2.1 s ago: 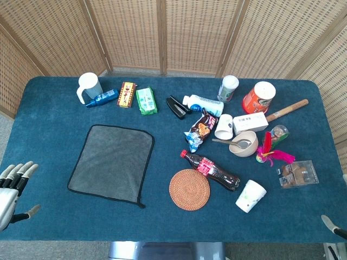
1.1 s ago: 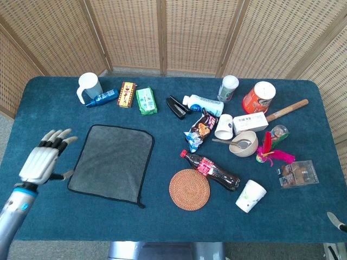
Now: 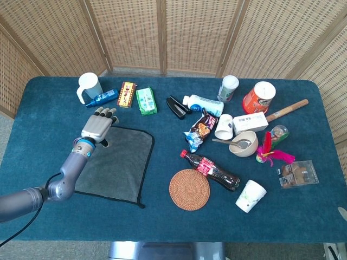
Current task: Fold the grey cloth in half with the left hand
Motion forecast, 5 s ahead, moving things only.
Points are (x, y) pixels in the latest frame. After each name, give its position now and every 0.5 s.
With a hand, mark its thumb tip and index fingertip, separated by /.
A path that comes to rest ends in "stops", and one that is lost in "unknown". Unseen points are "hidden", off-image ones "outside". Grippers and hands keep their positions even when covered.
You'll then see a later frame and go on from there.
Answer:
left robot hand: (110, 145)/(118, 121) (112, 144)/(121, 121) (115, 144)/(125, 122) (116, 146)/(125, 124) (117, 148)/(126, 127) (117, 147)/(126, 128) (117, 144)/(123, 130) (119, 141)/(123, 134) (119, 141)/(123, 135) (116, 151)/(120, 144) (110, 163)/(117, 153)

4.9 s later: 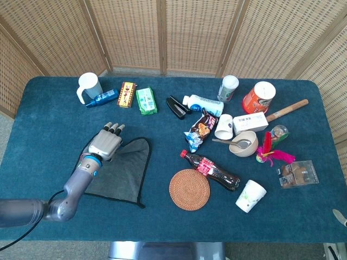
grey and blue cloth: (111, 168) (109, 172) (108, 174) (107, 177) (107, 178) stops
left robot hand: (111, 160)/(117, 151) (107, 173)/(116, 162) (104, 183)/(113, 172) (99, 190)/(110, 178) (97, 196)/(110, 182) (95, 200)/(110, 184) (98, 202)/(111, 186) (99, 203)/(111, 189) (96, 196)/(109, 180) (91, 180)/(106, 159) (94, 169)/(106, 152)

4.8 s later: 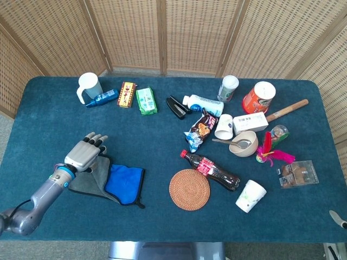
left robot hand: (91, 171)/(105, 151) (98, 167)/(107, 154) (102, 167)/(108, 157) (96, 172)/(102, 162) (85, 178)/(92, 168) (79, 182)/(87, 170) (74, 180)/(84, 166) (76, 175)/(88, 157) (76, 179)/(89, 161) (67, 177)/(78, 156) (57, 175)/(64, 152)
right robot hand: (330, 211)/(346, 177) (328, 211)/(346, 176) (328, 211)/(346, 175) (327, 211)/(346, 175) (325, 212)/(346, 174) (325, 212)/(346, 173) (323, 212)/(346, 172) (322, 212)/(346, 172) stops

